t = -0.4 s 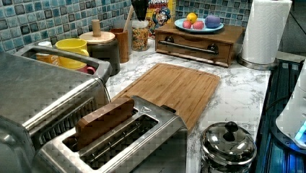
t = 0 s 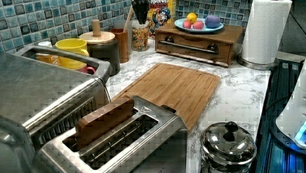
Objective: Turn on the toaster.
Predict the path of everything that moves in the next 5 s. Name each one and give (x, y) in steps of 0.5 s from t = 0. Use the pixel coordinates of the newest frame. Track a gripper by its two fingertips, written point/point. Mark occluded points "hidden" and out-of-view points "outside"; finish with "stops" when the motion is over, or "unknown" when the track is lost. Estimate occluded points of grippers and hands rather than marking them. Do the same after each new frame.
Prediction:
brown toy bread slice: (105, 123) (105, 123) (105, 123) (105, 123) (105, 123) (105, 123) (105, 123) (105, 123) (105, 125) (106, 127) (106, 132)
black robot gripper: (141, 24)/(144, 24) (137, 32)/(141, 32) (134, 39)/(138, 39) (134, 55)/(139, 55) (146, 81)/(151, 81) (159, 93)/(165, 93) (161, 95)/(167, 95) (164, 98)/(169, 98) (165, 104)/(171, 104) (165, 110)/(171, 110) (164, 116)/(170, 117)

